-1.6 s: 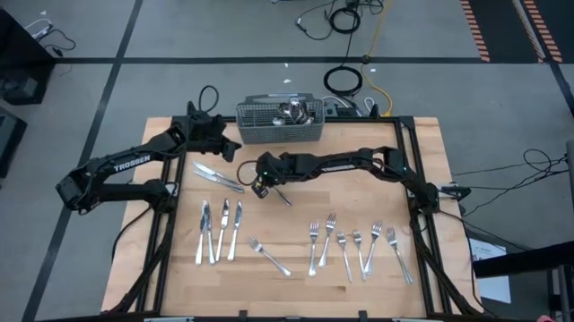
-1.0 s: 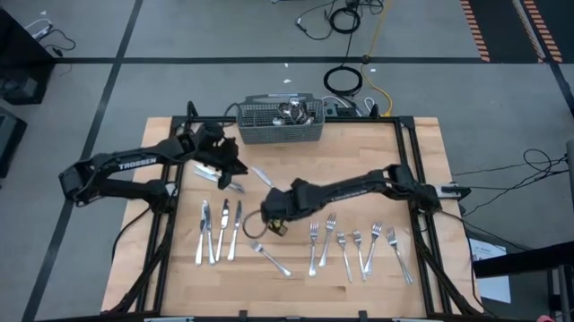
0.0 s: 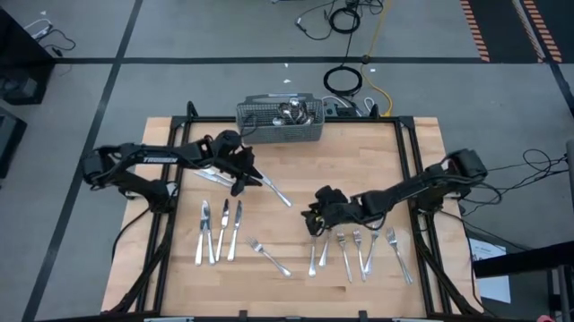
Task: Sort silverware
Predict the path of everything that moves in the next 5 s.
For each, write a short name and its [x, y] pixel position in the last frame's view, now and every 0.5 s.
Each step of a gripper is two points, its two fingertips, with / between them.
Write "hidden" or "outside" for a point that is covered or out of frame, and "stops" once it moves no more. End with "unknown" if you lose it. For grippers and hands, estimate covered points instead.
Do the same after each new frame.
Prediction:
robot's left gripper: [263, 178]/[262, 184] [264, 179]/[264, 185] [265, 182]/[264, 188] [265, 186]/[264, 192] [264, 179]/[265, 184] [258, 183]/[258, 189] [260, 186]/[259, 193] [264, 182]/[263, 189] [269, 175]/[268, 182] [274, 181]/[272, 188] [278, 188]/[275, 193]
robot's right gripper: [302, 212]/[308, 206] [282, 206]/[288, 197] [282, 207]/[289, 200] [289, 206]/[289, 206] [286, 206]/[287, 206] [286, 201]/[286, 201] [283, 206]/[284, 206] [281, 209]/[282, 208] [281, 209]/[282, 208] [279, 212]/[280, 211] [278, 214]/[279, 213]

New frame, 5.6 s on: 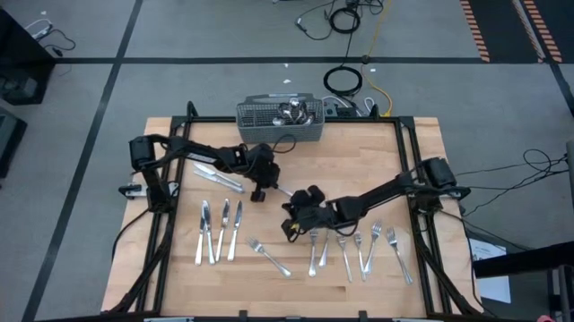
robot's left gripper: [275, 187]/[275, 187] [276, 185]/[276, 185] [276, 185]/[276, 185] [276, 188]/[276, 188] [274, 195]/[274, 195] [274, 182]/[274, 182] [266, 161]/[266, 163] [264, 167]/[265, 170] [261, 167]/[262, 170] stops
robot's right gripper: [283, 204]/[283, 204] [298, 199]/[300, 197] [292, 199]/[298, 191] [296, 199]/[302, 192] [299, 196]/[299, 196] [295, 192]/[295, 192] [296, 174]/[296, 174] [299, 179]/[300, 178] [300, 196]/[302, 192] stops

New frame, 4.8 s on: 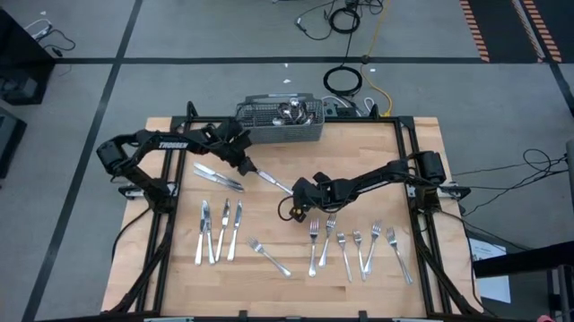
robot's left gripper: [255, 168]/[257, 170] [254, 170]/[255, 171] [247, 169]/[252, 171] [251, 173]/[257, 175] [251, 177]/[256, 179] [253, 181]/[253, 181] [255, 182]/[255, 182] [257, 181]/[257, 181] [261, 178]/[261, 178] [262, 178]/[262, 178] [262, 168]/[262, 169]
robot's right gripper: [297, 199]/[300, 195] [296, 199]/[299, 196] [296, 199]/[298, 196] [296, 199]/[298, 196] [295, 199]/[297, 196] [295, 200]/[297, 196] [290, 197]/[293, 193] [280, 193]/[285, 182] [285, 199]/[290, 189] [289, 196]/[290, 195] [287, 194]/[287, 194]

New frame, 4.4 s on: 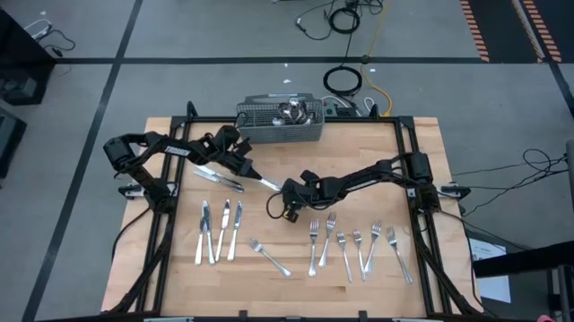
silver table knife: [277, 189] [273, 183] [269, 177] [265, 151] [262, 112] [259, 91] [259, 94] [260, 95] [256, 100] [254, 107] [252, 112]
robot's left gripper: [262, 178]/[262, 178] [262, 173]/[263, 173] [254, 147]/[255, 147] [229, 101]/[228, 102] [219, 93]/[219, 94] [219, 92]/[219, 93] [219, 92]/[219, 93] [219, 92]/[219, 93] [219, 92]/[219, 93] [219, 93]/[219, 94] [221, 104]/[223, 107]
robot's right gripper: [289, 196]/[290, 195] [288, 194]/[288, 193] [277, 186]/[277, 185] [262, 151]/[263, 150] [261, 94]/[262, 93] [257, 98]/[258, 98] [258, 100]/[259, 100] [260, 102]/[261, 101] [258, 105]/[260, 103] [257, 106]/[261, 104] [260, 81]/[268, 75]

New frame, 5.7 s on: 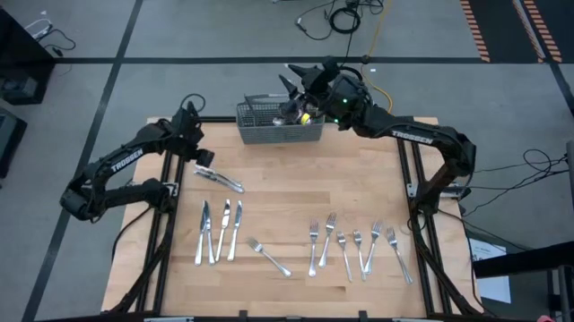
silver table knife: [217, 174] [217, 174] [217, 174] [220, 174] [240, 176] [248, 176] [250, 177] [252, 183] [266, 203] [274, 215] [274, 215]
robot's left gripper: [201, 158]/[209, 161] [201, 163]/[202, 163] [208, 170]/[208, 170] [214, 173]/[214, 173] [235, 173]/[235, 173] [260, 170]/[260, 170] [240, 153]/[240, 153] [240, 163]/[240, 163] [263, 181]/[263, 182] [251, 155]/[251, 155] [239, 152]/[240, 153]
robot's right gripper: [282, 73]/[290, 65] [288, 79]/[293, 73] [287, 82]/[291, 77] [292, 79]/[296, 74] [303, 76]/[307, 71] [302, 106]/[305, 101] [296, 138]/[297, 136] [294, 150]/[295, 148] [294, 156]/[295, 153] [285, 219]/[285, 219] [261, 233]/[261, 233]

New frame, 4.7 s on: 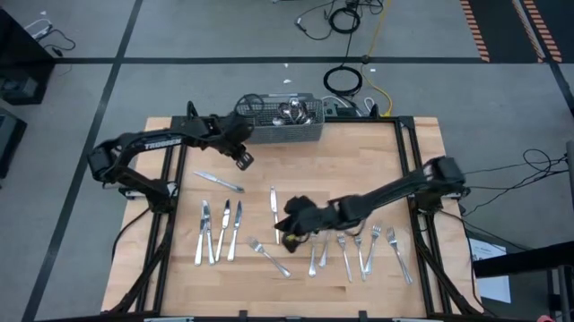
silver table knife: [274, 215] [274, 215] [274, 215] [274, 215] [271, 213] [277, 202] [296, 192] [311, 186] stops
robot's right gripper: [274, 226]/[274, 226] [275, 234]/[275, 234] [279, 234]/[279, 234] [275, 234]/[275, 234] [285, 232]/[285, 232] [293, 219]/[293, 219] [320, 203]/[320, 203] [316, 194]/[316, 194] [311, 164]/[311, 164] [305, 164]/[305, 164] [296, 172]/[296, 172]

